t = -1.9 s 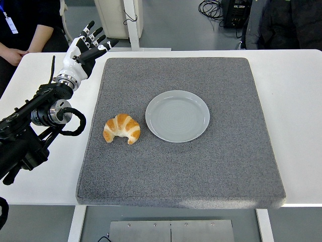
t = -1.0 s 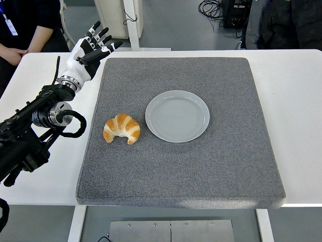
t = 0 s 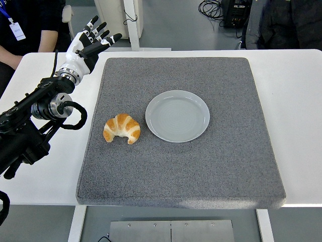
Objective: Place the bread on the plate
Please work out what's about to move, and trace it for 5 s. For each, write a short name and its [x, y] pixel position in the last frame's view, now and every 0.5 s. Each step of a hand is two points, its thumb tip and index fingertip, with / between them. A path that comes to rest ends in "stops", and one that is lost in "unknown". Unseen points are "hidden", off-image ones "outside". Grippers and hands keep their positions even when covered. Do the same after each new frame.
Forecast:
croissant bread: [122, 128] [122, 128] [122, 128] [122, 128] [122, 128] [122, 128] [122, 128] [122, 128] [122, 128] [120, 118] [117, 93]
white and black robot hand: [121, 35]/[98, 16] [132, 22]/[111, 0] [126, 52]/[122, 12] [118, 90]/[129, 41] [113, 126]/[131, 81] [118, 136]/[137, 93] [123, 140]/[139, 99] [126, 140]/[139, 102] [127, 138]/[138, 110] [125, 127]/[135, 109] [121, 102]/[131, 86]

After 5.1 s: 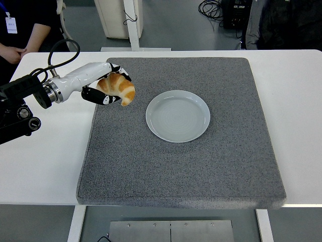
croissant bread: [116, 88] [109, 53] [125, 39] [174, 53] [187, 73] [183, 99] [178, 114] [177, 114] stops
white and black robot hand: [120, 98]/[131, 81] [113, 65]/[125, 46] [129, 52]/[142, 32] [176, 65]/[192, 47] [189, 84]/[205, 67] [185, 109]/[198, 94] [180, 122]/[192, 109] [179, 123]/[191, 109] [178, 122]/[190, 108] [179, 122]/[194, 95] [178, 112]/[192, 73]

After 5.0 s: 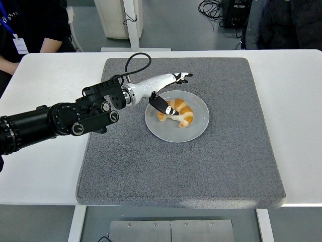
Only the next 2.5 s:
white and black robot hand: [179, 114]/[193, 75] [174, 62]/[178, 23] [152, 16]/[136, 0] [124, 13]/[101, 0] [116, 29]/[93, 12] [119, 37]/[96, 20]

